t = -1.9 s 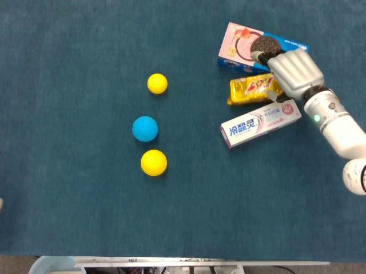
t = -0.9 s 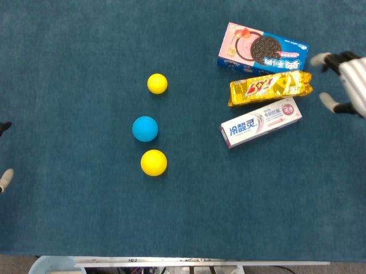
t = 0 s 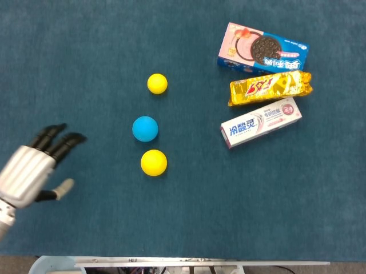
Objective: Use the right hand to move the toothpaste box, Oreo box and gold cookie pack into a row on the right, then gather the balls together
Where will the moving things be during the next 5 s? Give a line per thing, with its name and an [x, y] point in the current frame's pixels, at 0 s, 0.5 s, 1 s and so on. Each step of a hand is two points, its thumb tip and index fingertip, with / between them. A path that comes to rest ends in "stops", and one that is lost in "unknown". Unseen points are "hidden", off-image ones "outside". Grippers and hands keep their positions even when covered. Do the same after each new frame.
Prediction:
large yellow ball: [154, 163] [154, 163] [154, 163] [154, 163] [154, 163] [149, 166] [142, 172] [130, 174] [120, 168] [113, 151] [113, 124]
left robot hand: [71, 181]/[86, 139] [118, 194]/[145, 162] [142, 189]/[171, 166] [153, 186]/[183, 168] [153, 185]/[183, 169] [150, 186]/[178, 172] [147, 188]/[172, 174] [139, 189]/[160, 174] [132, 183]/[150, 167] [126, 164]/[142, 147] [128, 134]/[141, 115]

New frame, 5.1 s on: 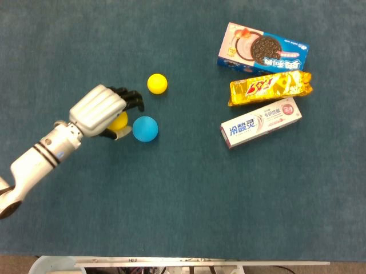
large yellow ball: [114, 118] [116, 104] [112, 104] [112, 108] stops
small yellow ball: [157, 83] [157, 83] [157, 83] [157, 83] [157, 83] [157, 83] [157, 83] [157, 83] [156, 84] [152, 87] [142, 94]
left robot hand: [130, 128]/[142, 109] [132, 113]/[142, 94] [128, 113]/[141, 89] [127, 113]/[141, 87] [131, 110]/[146, 82] [150, 102]/[158, 77] [174, 93]/[169, 76] [181, 92]/[170, 75] [181, 93]/[169, 78] [174, 99]/[162, 83] [164, 111]/[152, 94]

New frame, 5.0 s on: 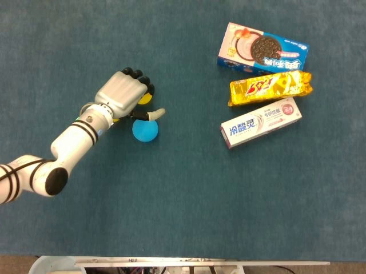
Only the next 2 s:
left robot hand: [164, 111]/[152, 94] [153, 109]/[142, 90] [88, 109]/[88, 74] [40, 128]/[36, 90] [18, 144]/[9, 107]

